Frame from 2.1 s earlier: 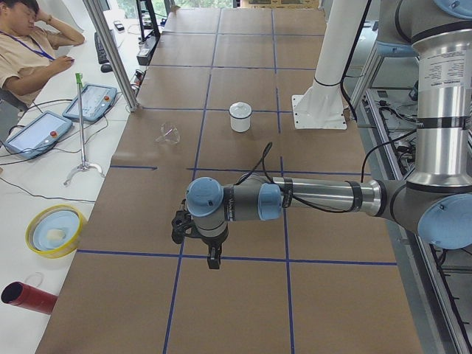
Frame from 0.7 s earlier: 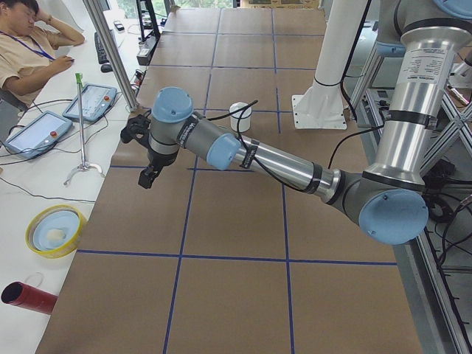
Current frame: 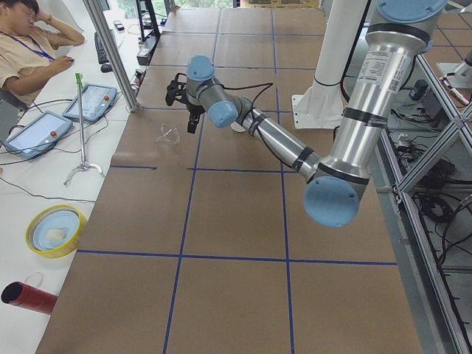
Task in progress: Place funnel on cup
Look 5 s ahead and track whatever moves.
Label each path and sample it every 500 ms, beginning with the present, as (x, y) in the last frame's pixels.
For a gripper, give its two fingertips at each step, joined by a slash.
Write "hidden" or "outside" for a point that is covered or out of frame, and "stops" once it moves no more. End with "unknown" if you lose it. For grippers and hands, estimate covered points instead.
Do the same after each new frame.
white round lid: hidden (240, 109) (240, 109) (240, 109) (240, 109) (240, 109) (239, 114) (237, 122) (235, 133) (232, 149) (232, 153)
robot's left gripper: (194, 131)/(199, 112) (222, 111)/(220, 97) (236, 109)/(233, 96) (240, 111)/(236, 99) (239, 110)/(237, 103) (240, 110)/(238, 104) (240, 107)/(239, 103) (234, 103)/(234, 98) (233, 134)/(234, 129) (230, 149)/(231, 144) (230, 152)/(231, 146)

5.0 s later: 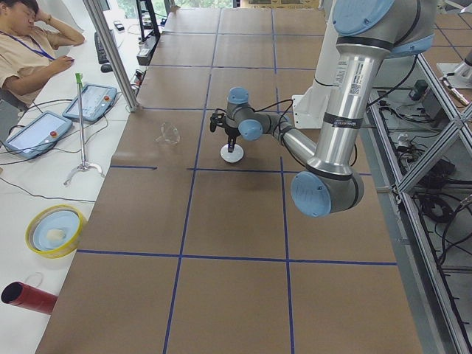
clear funnel: (169, 133) (169, 133) (169, 133) (169, 133) (169, 133) (169, 133) (169, 133) (169, 132) (177, 118) (191, 93) (216, 86)
robot's left gripper: (230, 152)/(231, 146) (229, 149)/(230, 137) (213, 128)/(207, 112) (194, 118)/(181, 105) (178, 120)/(164, 110) (171, 128)/(156, 118) (168, 131)/(155, 122) (161, 127)/(159, 126) (160, 111)/(160, 110) (182, 83)/(181, 83) (210, 79)/(210, 78)

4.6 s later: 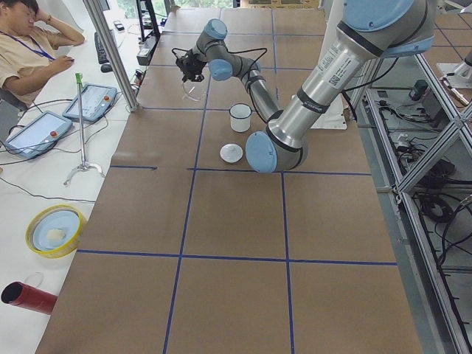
clear funnel: (192, 90) (220, 85) (230, 85) (237, 87) (240, 92) (240, 99) (240, 105) (240, 107) stops
robot's left gripper: (186, 81)/(185, 81) (214, 78)/(213, 77) (226, 77)/(226, 76) (235, 81)/(235, 81) (238, 83)/(238, 82) (239, 94)/(239, 93) (238, 99)/(238, 98) (239, 102)/(239, 101) (240, 103)/(240, 102) (240, 104)/(238, 96) (221, 115)/(223, 101)

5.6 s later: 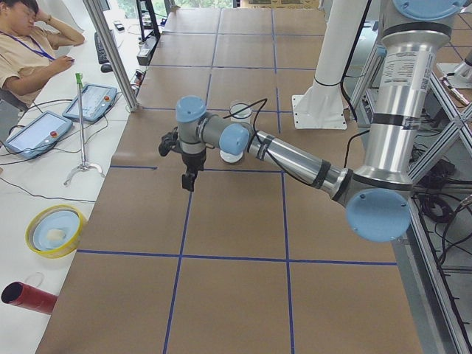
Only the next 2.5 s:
robot's left gripper: (192, 190)/(201, 171) (212, 258)/(220, 233) (214, 265)/(220, 238) stops

